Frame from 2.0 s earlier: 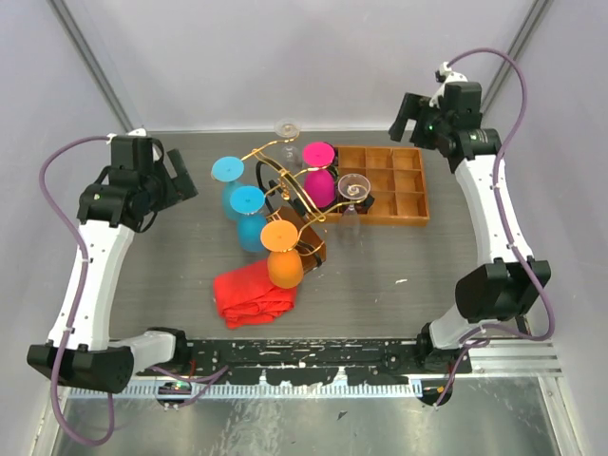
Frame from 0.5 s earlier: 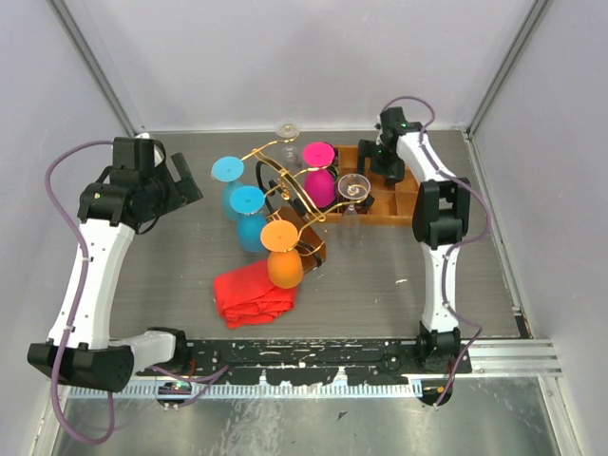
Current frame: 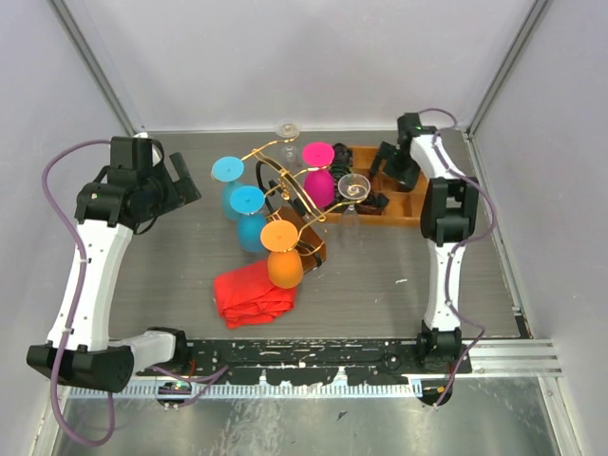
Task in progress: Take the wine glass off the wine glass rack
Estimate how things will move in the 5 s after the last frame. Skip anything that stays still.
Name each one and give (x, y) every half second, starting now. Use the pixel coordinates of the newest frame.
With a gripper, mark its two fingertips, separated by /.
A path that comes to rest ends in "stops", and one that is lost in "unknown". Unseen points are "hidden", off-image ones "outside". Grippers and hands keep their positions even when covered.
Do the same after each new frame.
wooden compartment tray: (388, 186) (424, 189) (425, 187) (425, 184) (425, 173) (425, 163) (425, 159) (426, 159) (433, 159) (439, 159) (441, 159)
robot's left gripper: (164, 208)/(197, 193) (167, 209)/(200, 194) (164, 209)/(198, 194) (169, 211)/(202, 197) (172, 211)/(204, 197) (175, 211)/(207, 197) (176, 210)/(208, 195) (181, 212)/(212, 197) (183, 215)/(213, 200) (181, 217)/(212, 201) (194, 274)/(224, 256)
robot's right gripper: (373, 182)/(398, 194) (419, 171)/(443, 186) (417, 169)/(443, 179) (414, 176)/(439, 186) (412, 173)/(439, 178) (412, 153)/(439, 157) (391, 123)/(421, 123) (359, 149)/(387, 147) (365, 178)/(393, 172) (386, 178)/(415, 172) (400, 101)/(439, 101)

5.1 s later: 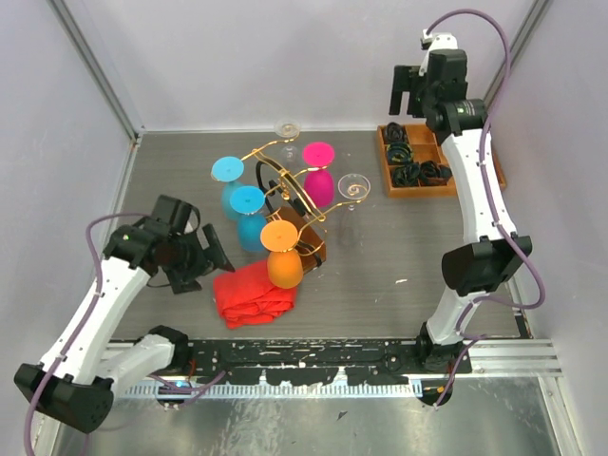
red cloth: (254, 294) (254, 294) (255, 294) (257, 295) (247, 293) (235, 290) (230, 290) (216, 288) (197, 284) (193, 283) (182, 280)
robot's left gripper: (201, 286)/(232, 268) (224, 299)/(256, 286) (217, 314)/(246, 298) (217, 319)/(246, 301) (176, 307)/(194, 278) (199, 296)/(222, 269) (232, 306)/(258, 284) (201, 306)/(216, 277) (164, 266)/(176, 236) (209, 298)/(231, 271) (204, 298)/(223, 272)
robot's right gripper: (397, 102)/(435, 102) (388, 119)/(424, 119) (394, 110)/(433, 110) (394, 114)/(432, 114) (398, 113)/(437, 112) (395, 114)/(434, 114) (394, 121)/(432, 120) (394, 124)/(431, 123) (392, 124)/(430, 123) (393, 128)/(430, 127) (394, 129)/(433, 128)

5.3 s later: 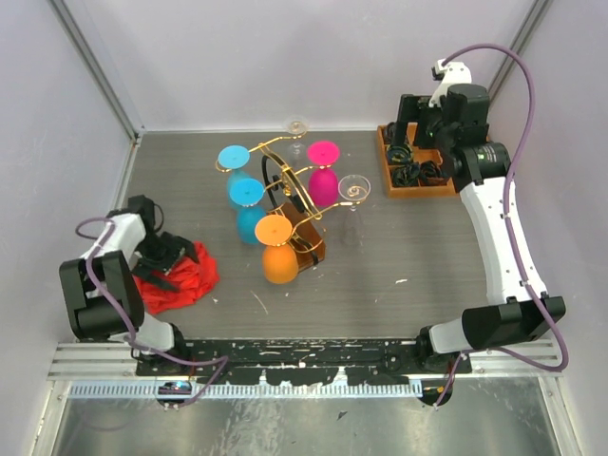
red cloth: (176, 278) (170, 275) (167, 273) (163, 270) (145, 261) (128, 251) (120, 246) stops
robot's left gripper: (177, 290)/(195, 263) (146, 255)/(164, 228) (184, 310)/(205, 284) (188, 302)/(209, 279) (164, 282)/(185, 260) (131, 254)/(151, 231) (174, 223)/(199, 202) (176, 213)/(198, 196) (180, 219)/(202, 202) (179, 221)/(202, 204) (181, 226)/(204, 208)
robot's right gripper: (396, 128)/(435, 127) (395, 129)/(433, 128) (393, 134)/(430, 133) (393, 136)/(430, 136) (394, 136)/(432, 135) (393, 137)/(431, 136) (385, 138)/(418, 139) (356, 156)/(372, 160) (360, 178)/(375, 180) (363, 192)/(376, 194) (357, 187)/(368, 190)

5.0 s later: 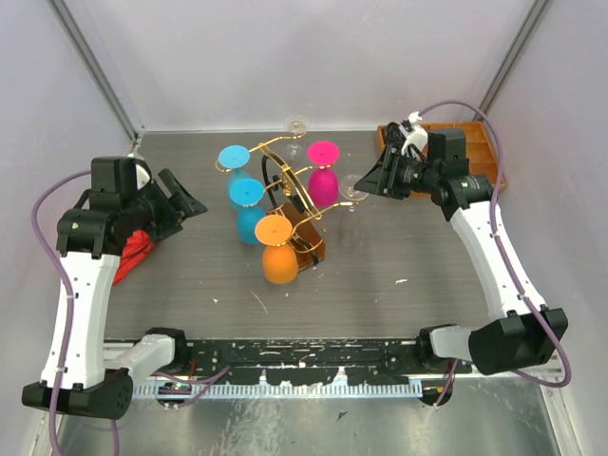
tall clear wine glass: (351, 210) (352, 208) (352, 206) (351, 209) (346, 207) (348, 177) (360, 136) (304, 137) (264, 157) (255, 162) (253, 165)
robot's left gripper: (182, 226)/(204, 208) (183, 226)/(206, 208) (183, 227)/(205, 208) (183, 228)/(206, 209) (187, 228)/(210, 206) (189, 218)/(210, 195) (186, 203)/(206, 180) (204, 152)/(215, 130) (232, 131)/(238, 107) (240, 142)/(249, 118) (247, 149)/(257, 127)
robot's right gripper: (356, 187)/(366, 189) (357, 185)/(358, 186) (359, 184)/(360, 184) (365, 186)/(366, 187) (357, 193)/(357, 194) (351, 165)/(351, 165) (372, 120)/(373, 120) (303, 153)/(304, 152) (265, 194)/(265, 192) (262, 197)/(263, 195) (261, 200)/(261, 198)

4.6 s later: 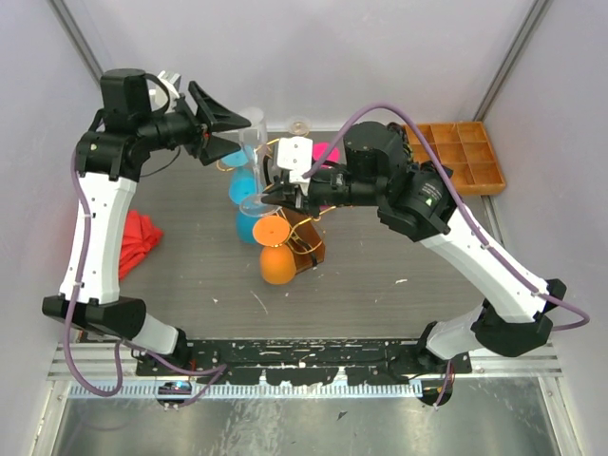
tall clear wine glass: (255, 162) (253, 166) (258, 169) (258, 174) (234, 158) (181, 130) (158, 136) (171, 154) (177, 146) stops
robot's left gripper: (240, 146)/(249, 123) (248, 148)/(257, 128) (253, 150)/(262, 131) (256, 148)/(263, 130) (236, 139)/(242, 120) (153, 107)/(161, 89) (119, 107)/(137, 95) (149, 134)/(168, 127) (151, 126)/(168, 119) (150, 123)/(166, 115) (150, 132)/(175, 118)
robot's right gripper: (262, 198)/(262, 195) (261, 201)/(261, 198) (267, 205)/(267, 202) (269, 211)/(269, 208) (276, 221)/(286, 169) (295, 207)/(315, 158) (291, 204)/(311, 157) (296, 201)/(315, 157) (293, 196)/(313, 155) (294, 190)/(313, 152) (296, 185)/(316, 148)

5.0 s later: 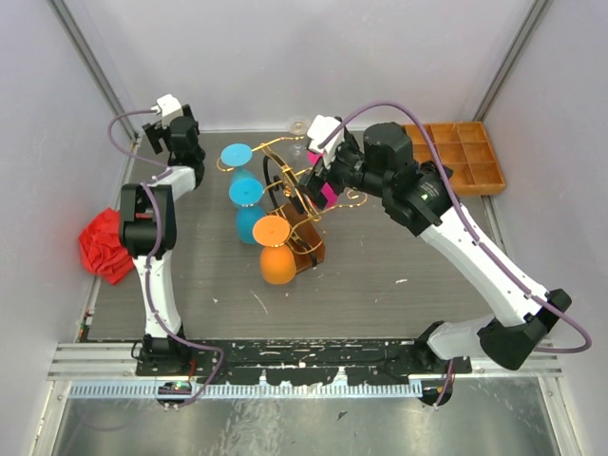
small clear wine glass: (298, 143) (298, 143) (298, 143) (298, 143) (299, 143) (300, 141) (301, 140) (306, 140) (298, 140) (290, 126) (284, 103)
light blue wine glass: (240, 175) (240, 175) (240, 175) (240, 175) (240, 175) (240, 175) (240, 175) (242, 172) (230, 176) (217, 177) (211, 168)
robot's left gripper: (151, 134)/(176, 120) (148, 132)/(175, 117) (149, 136)/(176, 118) (151, 144)/(178, 121) (155, 164)/(180, 140) (160, 174)/(186, 151) (162, 176)/(188, 153) (163, 180)/(188, 158) (162, 182)/(188, 160) (161, 184)/(187, 162) (164, 165)/(189, 140)
robot's right gripper: (296, 184)/(316, 148) (308, 132)/(330, 122) (318, 128)/(329, 129) (309, 124)/(319, 128) (304, 121)/(312, 124) (300, 123)/(304, 125) (297, 121)/(298, 121) (307, 120)/(307, 121) (298, 127)/(299, 127) (287, 111)/(287, 111) (287, 93)/(288, 92)

